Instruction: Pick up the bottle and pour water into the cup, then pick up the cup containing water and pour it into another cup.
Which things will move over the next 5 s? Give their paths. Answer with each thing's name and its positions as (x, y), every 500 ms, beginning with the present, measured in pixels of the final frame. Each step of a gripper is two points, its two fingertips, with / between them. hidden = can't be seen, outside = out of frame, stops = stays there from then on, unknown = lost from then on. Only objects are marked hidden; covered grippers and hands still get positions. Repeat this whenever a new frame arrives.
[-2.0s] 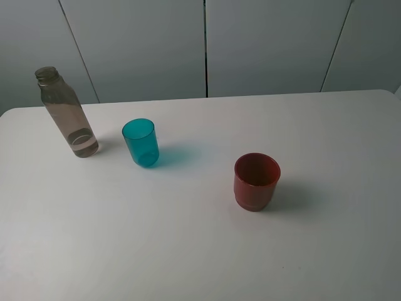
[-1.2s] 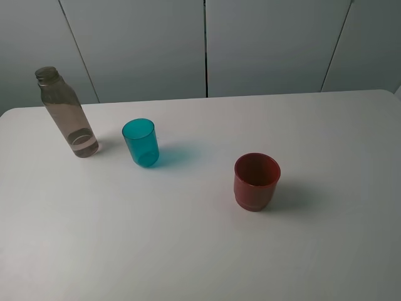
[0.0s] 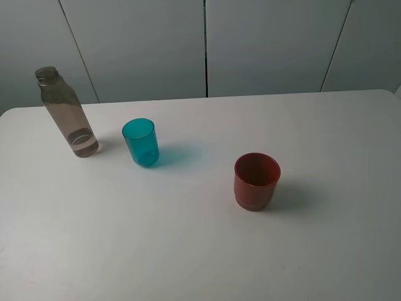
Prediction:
black robot gripper: outside outside outside outside (24, 110)/(0, 100) (34, 118)/(1, 109) (47, 118)/(8, 109) (58, 120)/(17, 110) (67, 121)/(27, 111) (73, 124)/(36, 114) (80, 126)/(44, 117)

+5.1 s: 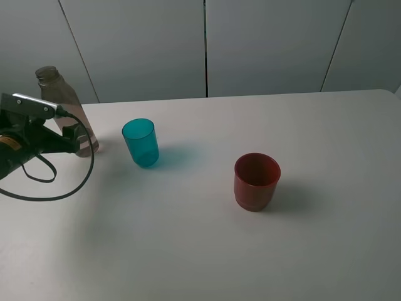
smoky transparent bottle: (68, 114) (68, 113) (67, 113) (65, 112) (65, 111) (65, 111) (63, 107) (53, 86) (45, 85) (48, 95) (65, 109)
black robot gripper: (81, 127)/(46, 117) (86, 125)/(51, 116) (89, 122)/(56, 115) (89, 124)/(57, 116) (87, 119)/(58, 113) (86, 120)/(59, 114) (85, 117)/(57, 111) (76, 99)/(47, 93) (69, 99)/(38, 90) (71, 111)/(40, 98) (86, 126)/(57, 111)

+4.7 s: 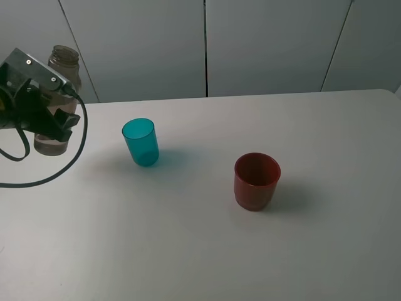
smoky transparent bottle: (58, 102) (71, 115) (71, 117) (68, 119) (66, 123) (64, 128) (66, 128) (75, 127) (75, 129) stops
black robot gripper: (80, 118)/(50, 104) (92, 132)/(63, 117) (91, 134)/(63, 119) (86, 137)/(60, 120) (81, 142)/(58, 123) (76, 148)/(57, 127) (77, 147)/(60, 126) (84, 146)/(70, 125) (83, 148)/(71, 126) (78, 149)/(67, 127) (79, 147)/(70, 126)

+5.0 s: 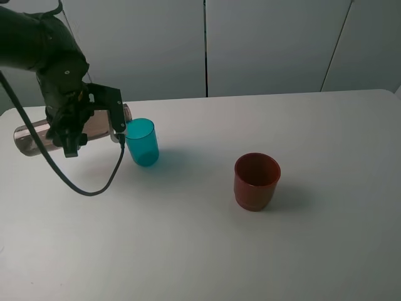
smoky transparent bottle: (73, 130) (74, 127) (74, 122) (75, 121) (74, 120) (74, 117) (76, 112) (80, 111) (79, 108) (79, 101) (81, 96)
black robot gripper: (79, 147)/(70, 126) (77, 146)/(73, 123) (77, 142)/(76, 119) (77, 141)/(77, 118) (75, 140)/(76, 116) (74, 137)/(76, 113) (75, 132)/(79, 109) (76, 131)/(82, 108) (74, 129)/(82, 105) (72, 124)/(82, 100) (72, 119)/(84, 96)

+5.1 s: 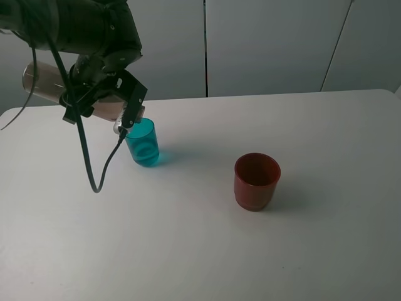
smoky transparent bottle: (81, 95) (80, 91) (79, 90) (80, 93) (89, 103) (102, 103) (113, 73) (103, 46) (83, 45) (56, 59) (47, 76)
black robot gripper: (71, 119)/(85, 95) (69, 116)/(83, 92) (68, 114)/(82, 90) (71, 117)/(84, 93) (90, 126)/(91, 101) (113, 124)/(102, 100) (133, 93)/(111, 71) (123, 66)/(94, 47) (105, 61)/(72, 49) (81, 74)/(48, 67) (73, 87)/(41, 82)

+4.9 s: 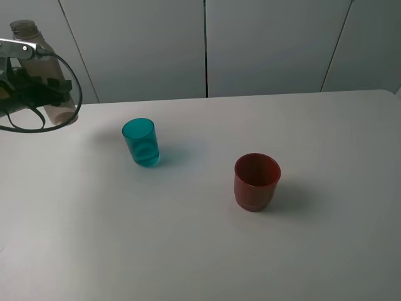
smoky transparent bottle: (45, 74) (51, 83) (58, 92) (64, 101) (63, 104) (62, 106) stops
black robot gripper: (71, 85)/(39, 80) (77, 93)/(45, 88) (83, 102)/(50, 97) (88, 111)/(56, 106) (84, 112)/(50, 106) (79, 113)/(44, 106) (73, 113)/(37, 106) (82, 115)/(44, 105) (110, 132)/(75, 117) (129, 148)/(98, 131) (139, 152)/(110, 134)

